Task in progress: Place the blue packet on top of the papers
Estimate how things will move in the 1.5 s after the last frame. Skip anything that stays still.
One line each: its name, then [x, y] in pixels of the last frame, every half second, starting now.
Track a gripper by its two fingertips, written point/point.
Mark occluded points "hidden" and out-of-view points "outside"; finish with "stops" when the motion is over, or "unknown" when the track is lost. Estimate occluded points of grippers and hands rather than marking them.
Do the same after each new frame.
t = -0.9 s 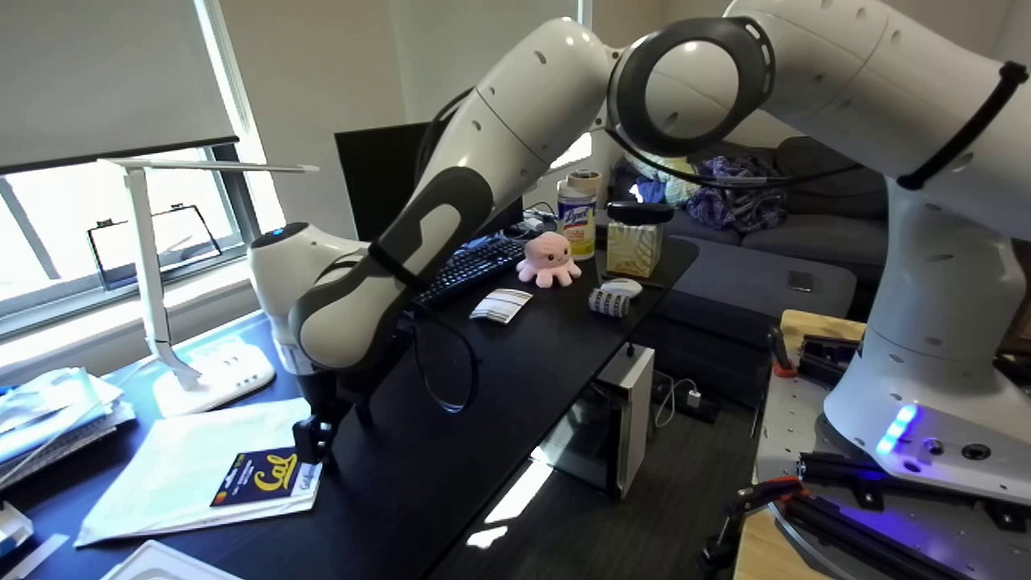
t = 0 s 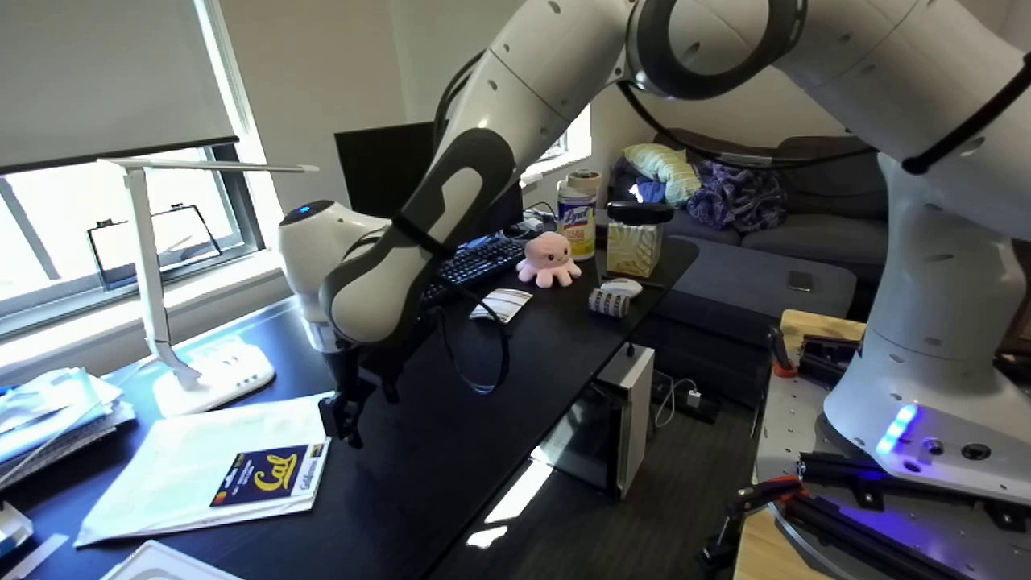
gripper: [393, 403]/[359, 443] [375, 375]/[337, 409] [390, 348]/[353, 381] [390, 344]/[353, 378]

